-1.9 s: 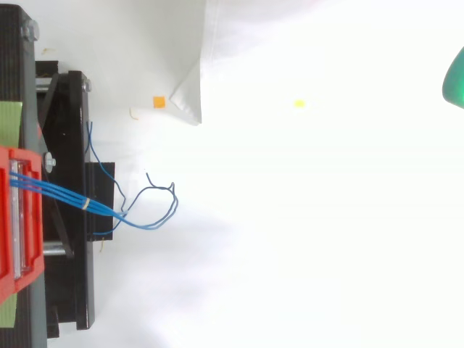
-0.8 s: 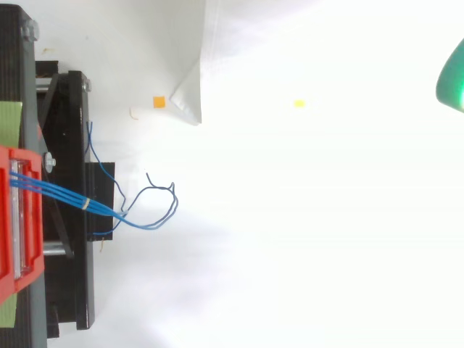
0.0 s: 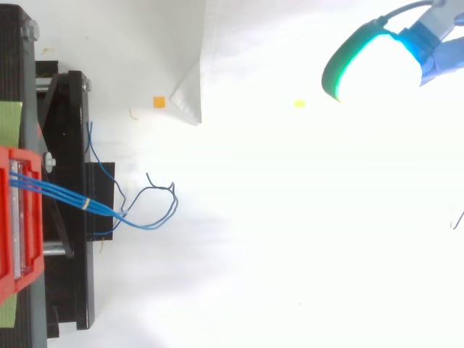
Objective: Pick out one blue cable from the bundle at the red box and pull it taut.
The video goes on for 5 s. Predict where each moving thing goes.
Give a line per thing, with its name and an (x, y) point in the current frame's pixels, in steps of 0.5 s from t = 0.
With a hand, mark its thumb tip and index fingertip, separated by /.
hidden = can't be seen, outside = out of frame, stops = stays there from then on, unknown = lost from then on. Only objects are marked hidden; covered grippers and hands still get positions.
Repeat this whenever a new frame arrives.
robot hand: (463, 199)/(347, 102) (416, 184)/(293, 102) (358, 184)/(247, 108) (290, 190)/(202, 119) (243, 198)/(170, 130) (188, 214)/(124, 159) (167, 224)/(103, 178) (153, 241)/(87, 193) (137, 261)/(70, 218) (135, 262)/(66, 224) (136, 262)/(65, 228)

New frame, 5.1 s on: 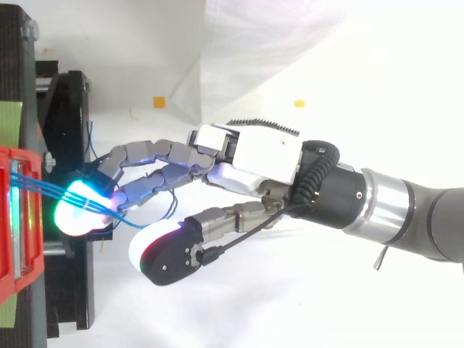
blue cable bundle: (103, 206) (103, 210) (103, 211) (104, 215) (104, 215) (104, 216) (104, 216) (107, 212) (108, 210) (108, 204) (108, 199)
robot hand: (136, 262)/(65, 229) (137, 272)/(70, 243) (138, 272)/(70, 244) (136, 280)/(70, 253) (132, 274)/(71, 252) (127, 269)/(72, 250) (123, 264)/(77, 250) (122, 262)/(94, 254) (122, 250)/(97, 252) (120, 240)/(101, 247) (123, 229)/(102, 239)

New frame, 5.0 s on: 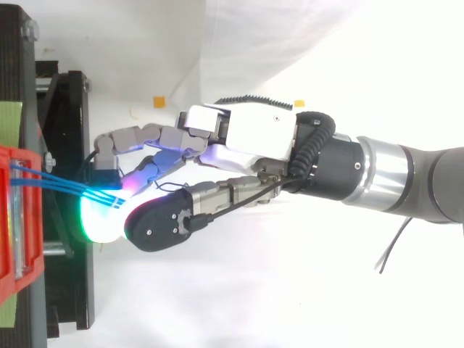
blue cable bundle: (108, 199) (109, 187) (109, 176) (107, 206) (106, 210) (104, 207) (104, 209) (105, 210) (106, 216) (106, 213) (105, 208)
robot hand: (123, 229)/(102, 239) (120, 224)/(102, 225) (123, 201)/(105, 211) (121, 182)/(107, 193) (124, 198)/(89, 195) (122, 238)/(78, 214) (120, 266)/(80, 239) (116, 257)/(85, 239) (114, 265)/(89, 249) (108, 253)/(90, 246) (107, 246)/(86, 246)

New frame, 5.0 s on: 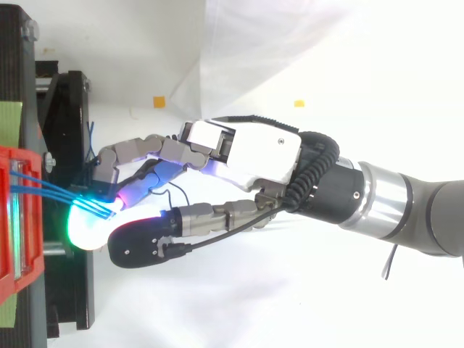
blue cable bundle: (105, 208) (106, 202) (107, 198) (110, 192) (116, 189) (122, 202) (129, 206) (134, 205) (136, 203) (138, 202) (138, 200)
robot hand: (107, 246)/(86, 246) (108, 235)/(88, 242) (110, 225)/(90, 240) (113, 215)/(93, 235) (115, 209)/(97, 231) (119, 224)/(105, 246) (129, 232)/(121, 249) (139, 237)/(133, 249) (144, 242)/(136, 248) (149, 254)/(137, 245) (152, 254)/(139, 245)

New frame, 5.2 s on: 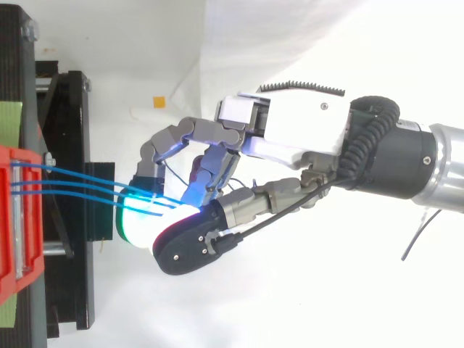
blue cable bundle: (138, 199) (138, 194) (138, 181) (139, 181) (141, 178) (140, 175) (141, 173) (142, 173) (141, 173) (139, 170) (140, 160)
robot hand: (153, 254)/(139, 245) (149, 243)/(141, 241) (148, 216)/(141, 220) (145, 218)/(140, 221) (147, 227)/(138, 218) (152, 233)/(137, 215) (148, 225)/(138, 216) (156, 235)/(141, 215) (158, 229)/(143, 215) (147, 204)/(142, 212) (147, 192)/(142, 198)

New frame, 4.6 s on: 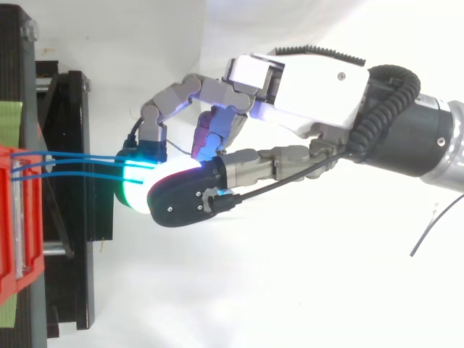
blue cable bundle: (139, 169) (140, 157) (141, 150) (141, 148) (142, 146) (141, 145) (142, 154) (143, 168) (143, 164) (142, 158) (142, 158)
robot hand: (146, 204)/(142, 211) (148, 189)/(143, 195) (147, 176)/(143, 183) (146, 163)/(143, 175) (147, 151)/(144, 166) (145, 154)/(144, 167) (145, 172)/(143, 171) (149, 192)/(143, 172) (154, 200)/(141, 171) (152, 193)/(140, 173) (146, 180)/(142, 176)

